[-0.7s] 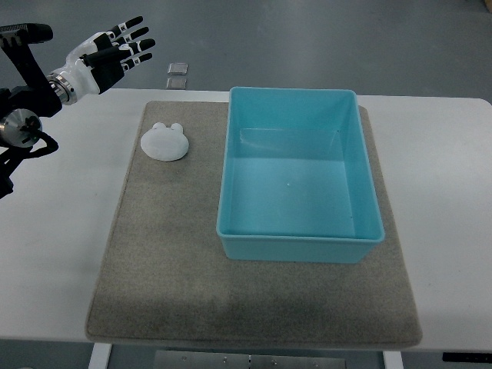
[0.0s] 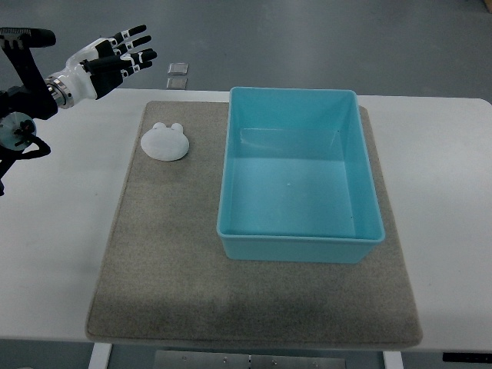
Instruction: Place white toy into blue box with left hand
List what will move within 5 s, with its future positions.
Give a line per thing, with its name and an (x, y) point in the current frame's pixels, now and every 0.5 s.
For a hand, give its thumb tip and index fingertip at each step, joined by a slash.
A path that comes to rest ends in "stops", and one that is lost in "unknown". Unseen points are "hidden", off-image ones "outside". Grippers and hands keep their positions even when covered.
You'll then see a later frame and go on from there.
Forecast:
white bunny toy: (165, 143) (165, 143) (165, 143) (165, 143) (162, 144) (162, 121) (166, 81) (219, 98) (270, 128) (275, 149) (266, 173)
black and white robot hand: (156, 55)/(145, 28) (157, 99)/(163, 62) (158, 144)/(181, 97) (162, 164)/(190, 123) (166, 160)/(183, 133) (169, 132)/(180, 110) (172, 93)/(186, 70) (224, 111)/(239, 88) (274, 142)/(291, 121) (279, 158)/(298, 133) (270, 143)/(305, 89)

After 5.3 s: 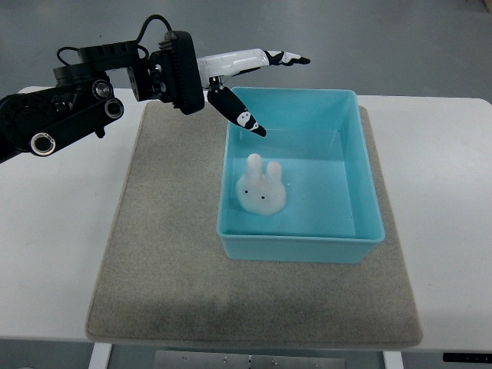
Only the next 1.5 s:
white bunny toy: (261, 188) (269, 168) stops
black and white robot hand: (264, 135)/(309, 62) (205, 37)/(192, 0) (168, 37)/(158, 12) (131, 36)/(125, 25)

